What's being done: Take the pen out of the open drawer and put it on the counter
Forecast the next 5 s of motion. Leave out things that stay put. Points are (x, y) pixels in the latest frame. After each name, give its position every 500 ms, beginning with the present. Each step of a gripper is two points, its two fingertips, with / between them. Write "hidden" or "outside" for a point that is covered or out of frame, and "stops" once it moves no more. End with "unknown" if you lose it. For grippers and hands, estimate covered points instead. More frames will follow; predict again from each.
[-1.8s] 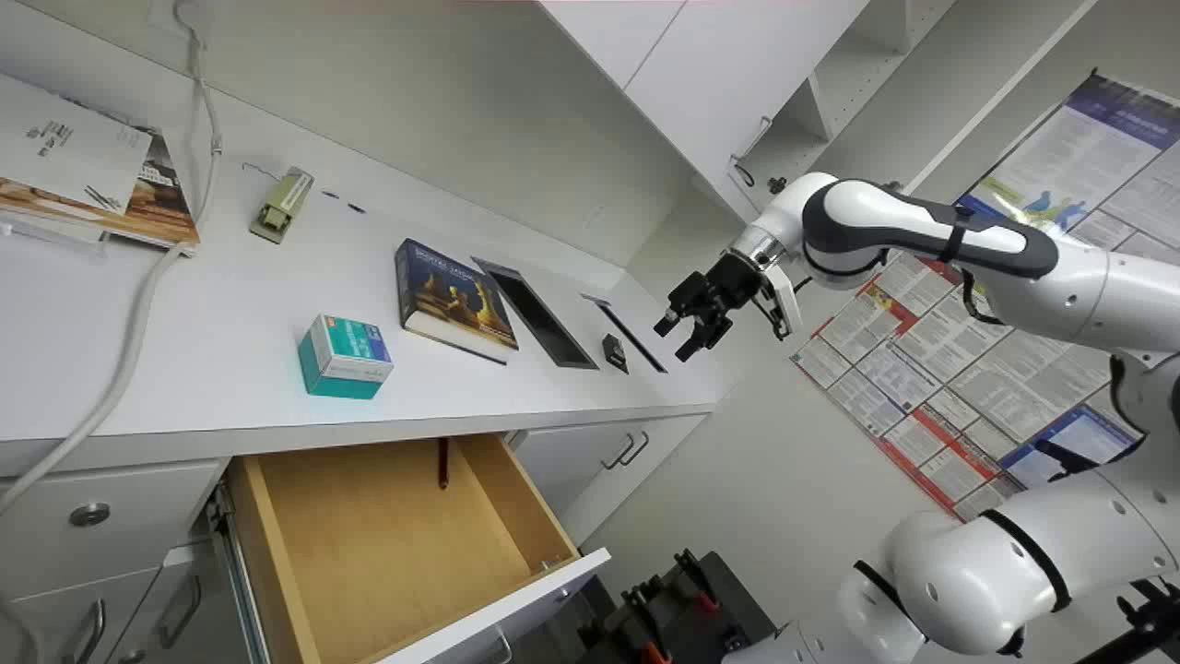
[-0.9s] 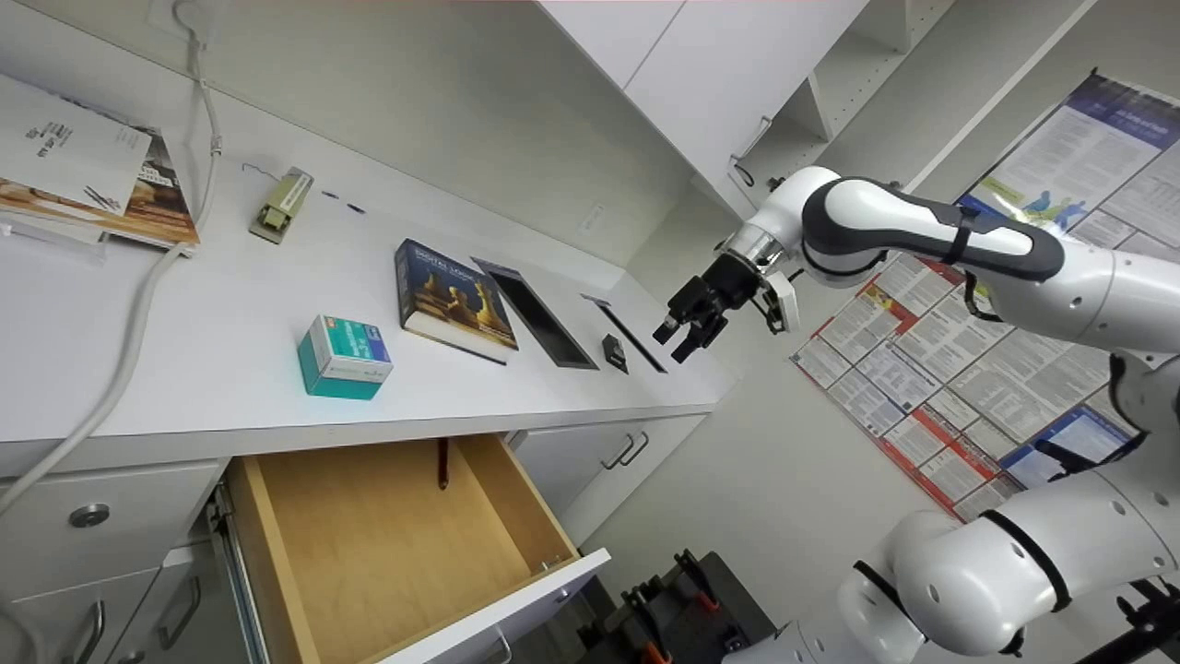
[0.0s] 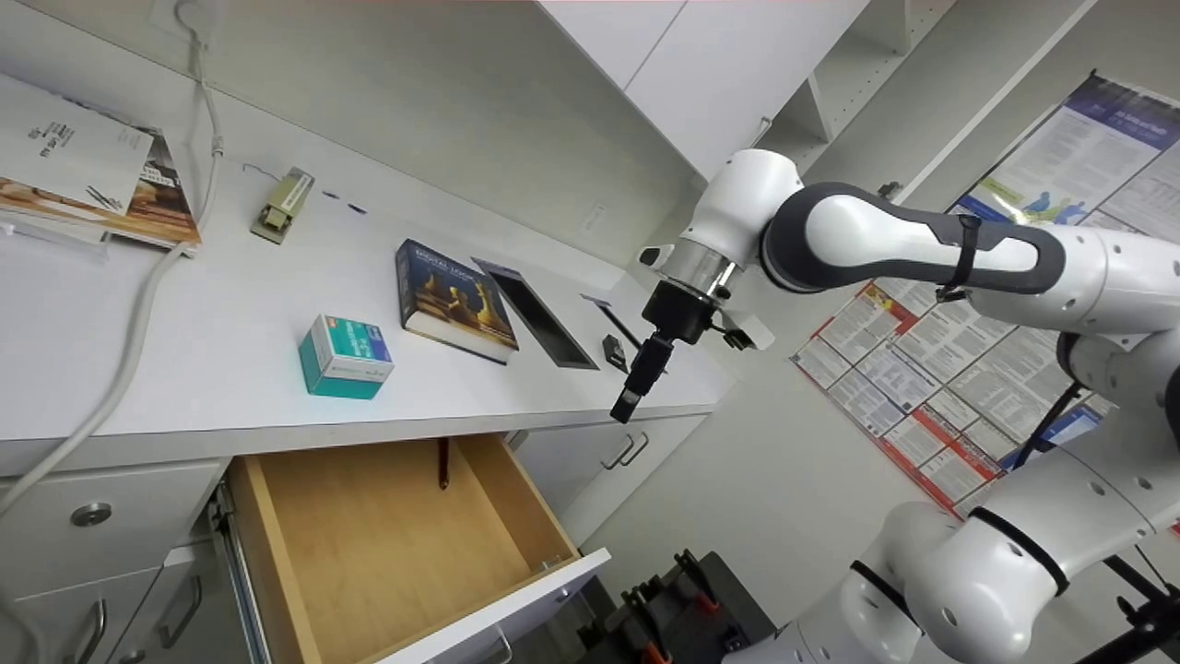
gripper: (621, 404)/(616, 418) (616, 405)/(625, 438) (588, 422)/(616, 469) (578, 430)/(612, 481) (565, 435)/(615, 480) (532, 449)/(590, 485) (529, 454)/(588, 487) (497, 459)/(555, 476) (475, 467)/(530, 475) (473, 469)/(527, 477) (464, 466)/(515, 472)

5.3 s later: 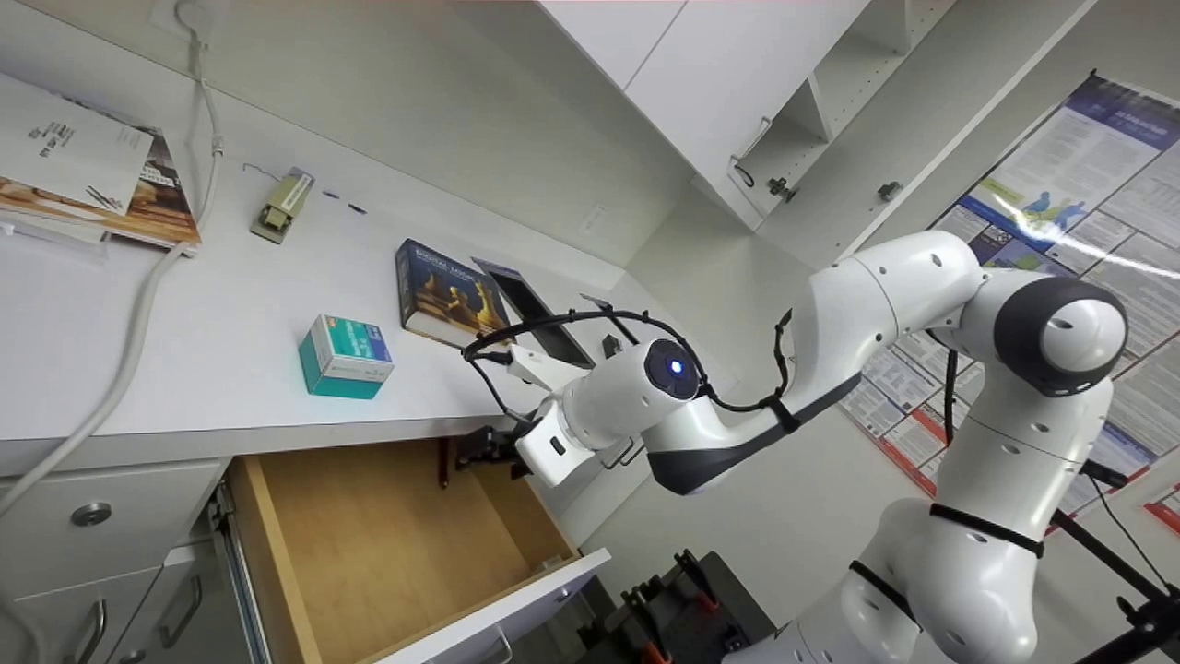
red and black pen: (442, 461) (442, 461) (442, 461) (442, 461) (442, 461) (442, 461) (442, 461) (442, 473) (465, 511) (511, 484) (560, 421)
gripper: (459, 466)/(510, 474) (441, 471)/(491, 480) (428, 474)/(479, 483) (426, 471)/(476, 481) (426, 469)/(476, 480) (436, 470)/(469, 477) (448, 472)/(455, 474) (445, 492)/(453, 494) (464, 523)/(473, 527) (508, 496)/(517, 501) (555, 417)/(563, 424)

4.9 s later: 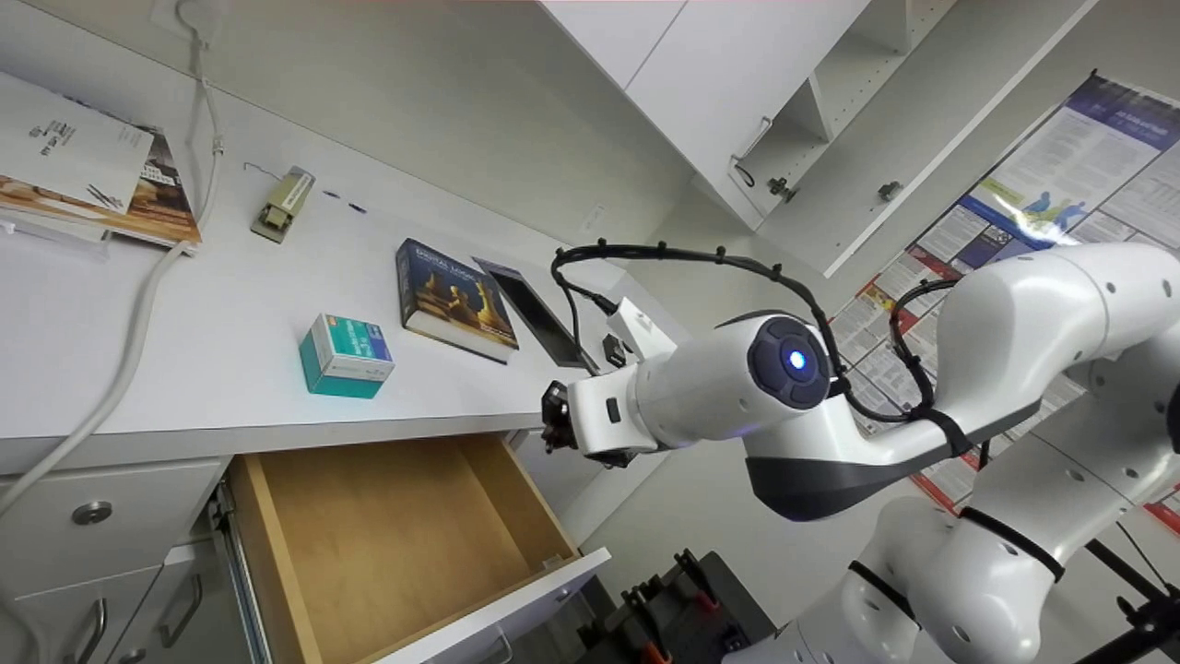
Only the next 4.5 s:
red and black pen: (555, 433) (572, 389) (538, 373) (480, 353) (448, 350) (435, 373) (431, 387) stops
gripper: (545, 437)/(553, 443) (563, 391)/(568, 399) (528, 377)/(533, 386) (470, 355)/(473, 364) (435, 350)/(438, 359) (423, 337)/(434, 372) (419, 322)/(439, 380) (412, 331)/(442, 386) (410, 330)/(443, 384) (414, 305)/(448, 363)

